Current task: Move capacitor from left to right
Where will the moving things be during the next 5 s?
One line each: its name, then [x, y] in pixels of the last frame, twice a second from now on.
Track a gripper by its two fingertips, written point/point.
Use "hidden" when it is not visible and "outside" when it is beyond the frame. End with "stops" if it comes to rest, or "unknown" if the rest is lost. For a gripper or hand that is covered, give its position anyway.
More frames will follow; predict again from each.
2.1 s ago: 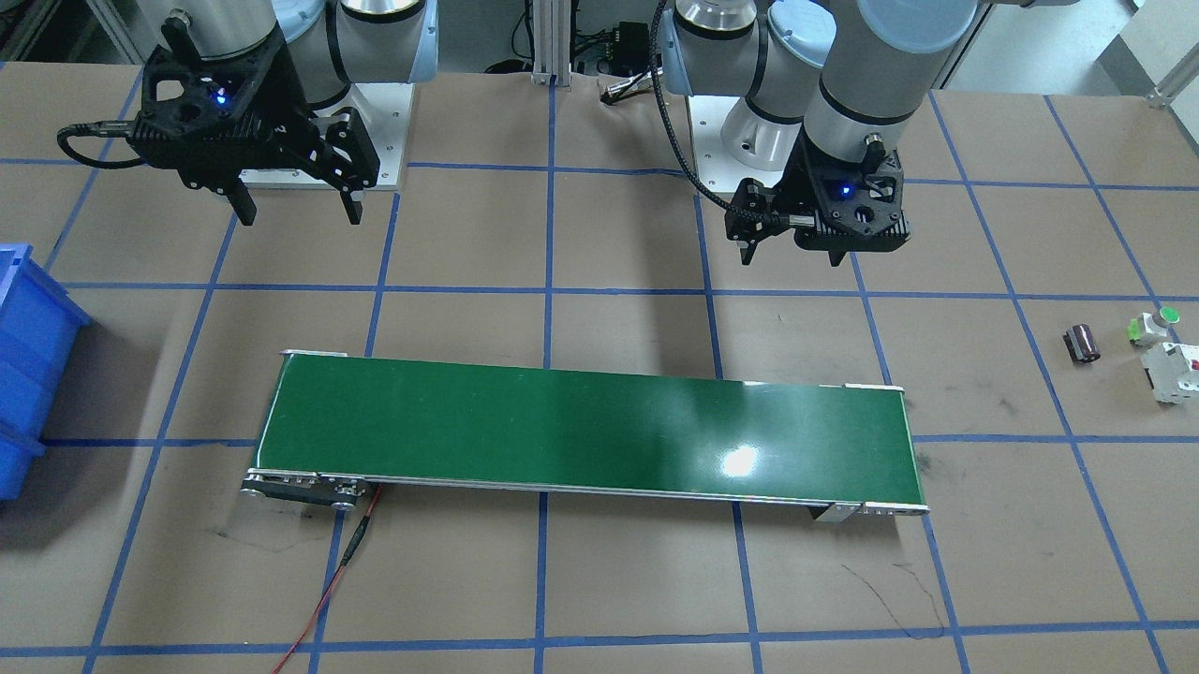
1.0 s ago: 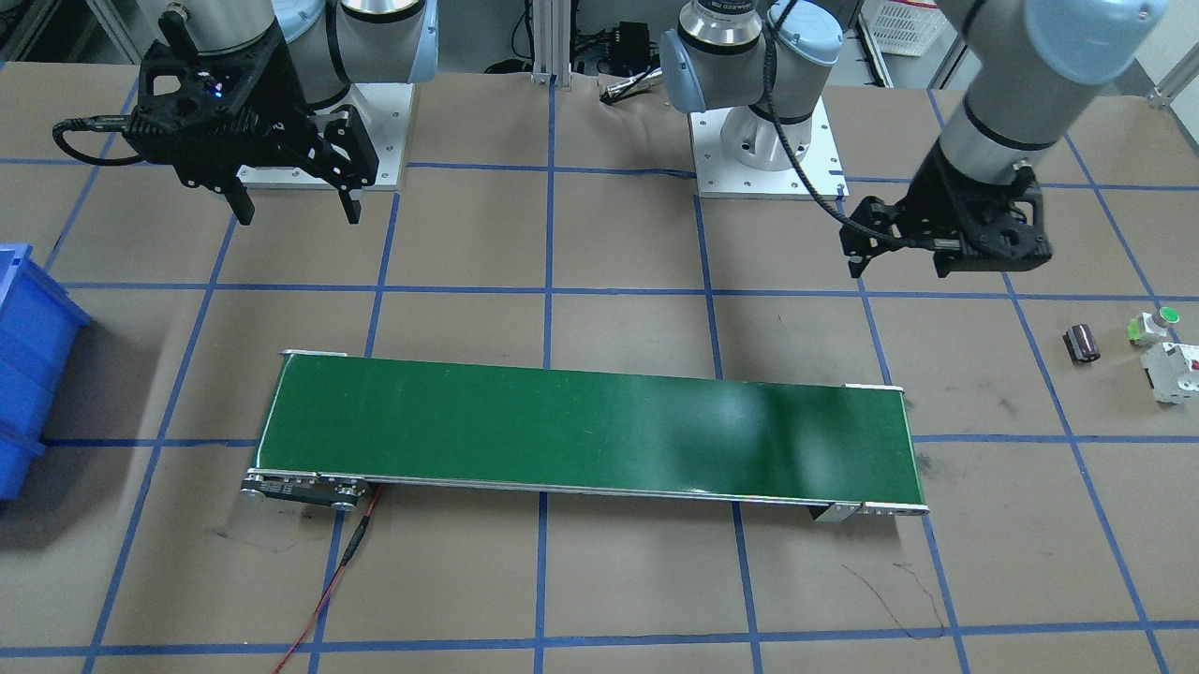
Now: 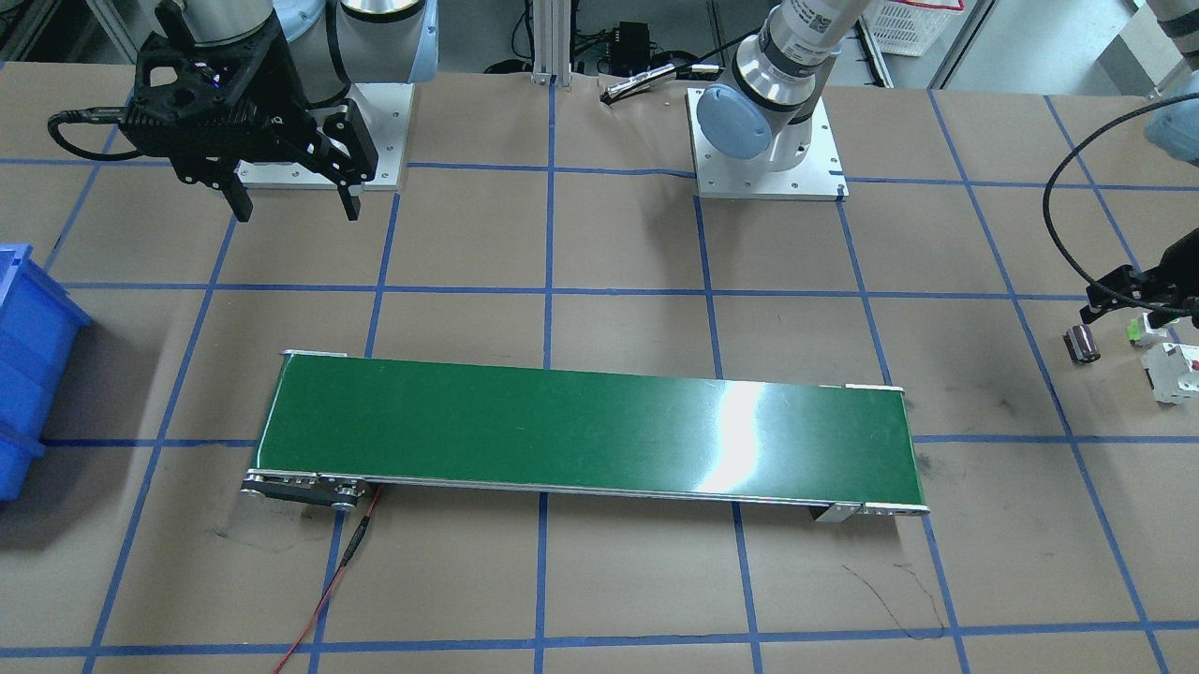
black cylindrical capacitor: [1081, 343] [1081, 343] [1081, 343] [1081, 343] [1080, 344] [1079, 344] [1012, 379] [946, 414] [893, 440] [883, 440] [861, 435]
robot's left gripper: [1147, 321]/[1084, 317] [1127, 327]/[1073, 323] [1110, 331]/[1059, 328] [1090, 335]/[1062, 334] [1098, 326]/[1079, 327] [1083, 330]/[1059, 328] [951, 379]/[924, 373] [909, 415]/[883, 408] [901, 427]/[876, 424] [898, 424]/[872, 423] [905, 413]/[856, 412]
robot's right gripper: [353, 218]/[254, 219] [354, 220]/[256, 222] [355, 215]/[257, 217] [356, 215]/[258, 217] [356, 216]/[258, 217] [355, 216]/[257, 217] [354, 220]/[256, 222] [351, 229]/[252, 232] [367, 299]/[276, 302] [392, 368]/[312, 374] [403, 381]/[327, 390]

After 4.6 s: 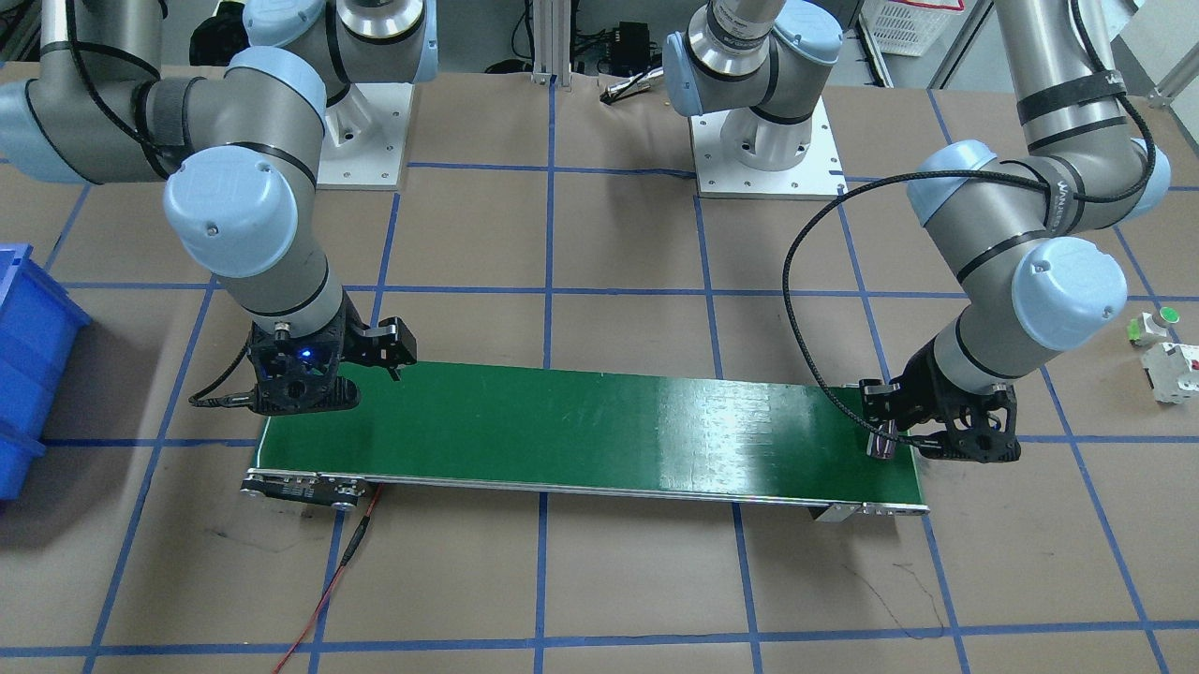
black cylindrical capacitor: [881, 440] [855, 434] [830, 428] [803, 425] [774, 424] [746, 423] [719, 422] [690, 420] [658, 418] [626, 416] [595, 414]
robot's left gripper: [897, 423]/[871, 422] [912, 403]/[848, 401] [919, 361]/[846, 360] [930, 332]/[856, 331] [931, 330]/[855, 328] [942, 336]/[867, 336] [947, 334]/[872, 335] [948, 337]/[873, 338] [943, 331]/[869, 332] [930, 307]/[860, 318] [926, 300]/[857, 312]
robot's right gripper: [394, 372]/[315, 379] [403, 385]/[328, 395] [401, 393]/[332, 403] [401, 393]/[332, 403] [396, 394]/[326, 403] [385, 398]/[313, 406] [389, 402]/[318, 409] [390, 402]/[320, 409] [390, 401]/[319, 408] [395, 399]/[325, 407] [399, 399]/[330, 407]

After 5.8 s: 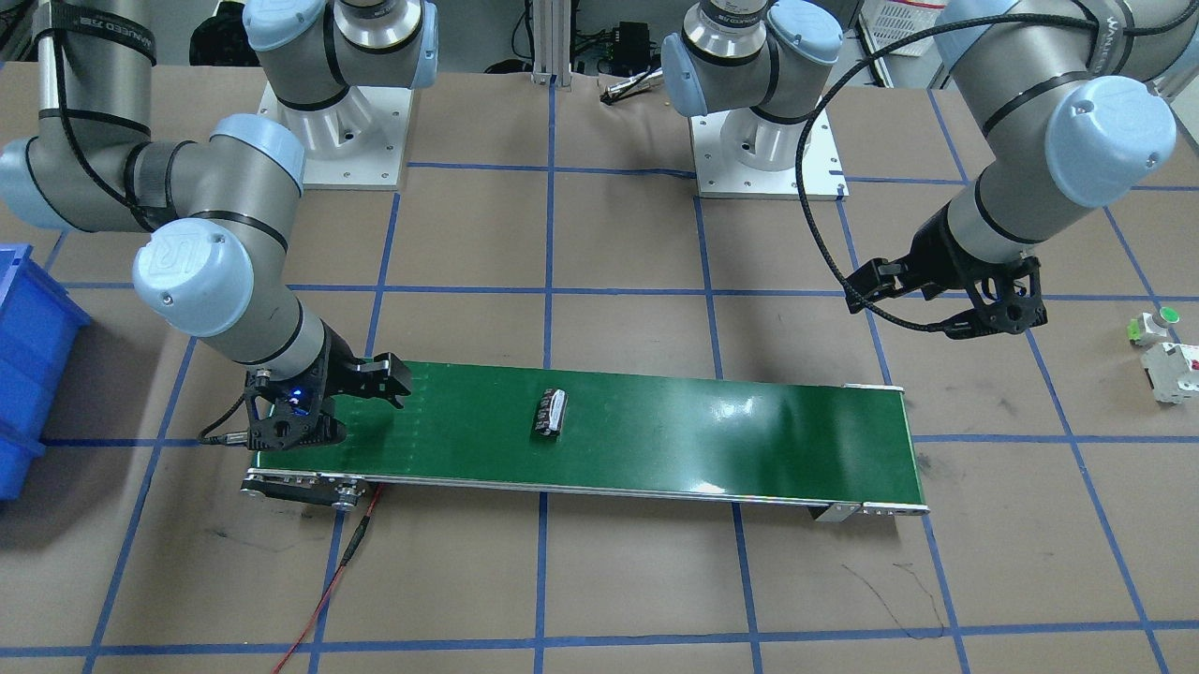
black cylindrical capacitor: [549, 412] [515, 409] [482, 408] [450, 408] [418, 408] [380, 405] [343, 402] [305, 399] hidden hidden hidden
robot's right gripper: [399, 400]/[336, 407] [401, 400]/[337, 404] [407, 399]/[343, 401] [440, 395]/[376, 394] [439, 401]/[376, 399] [418, 411]/[358, 407] [381, 407]/[356, 406] [312, 407]/[282, 406] [78, 381]/[40, 384] outside outside

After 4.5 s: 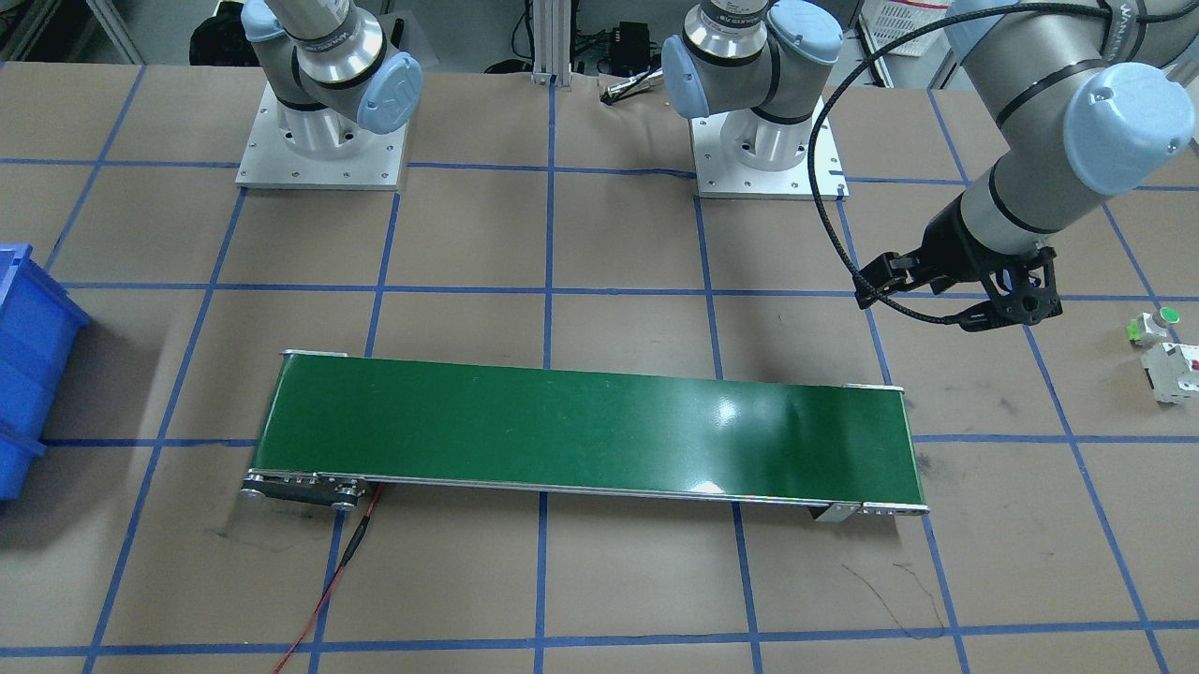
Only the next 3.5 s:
robot's left gripper: [929, 288]/[862, 301] [929, 288]/[862, 302] [930, 290]/[862, 304] [930, 290]/[863, 304] [932, 290]/[864, 304] [933, 291]/[866, 305] [931, 291]/[860, 305] [913, 252]/[835, 264]
robot's right gripper: outside outside outside outside outside outside [182, 246]/[68, 256] [299, 248]/[194, 254]

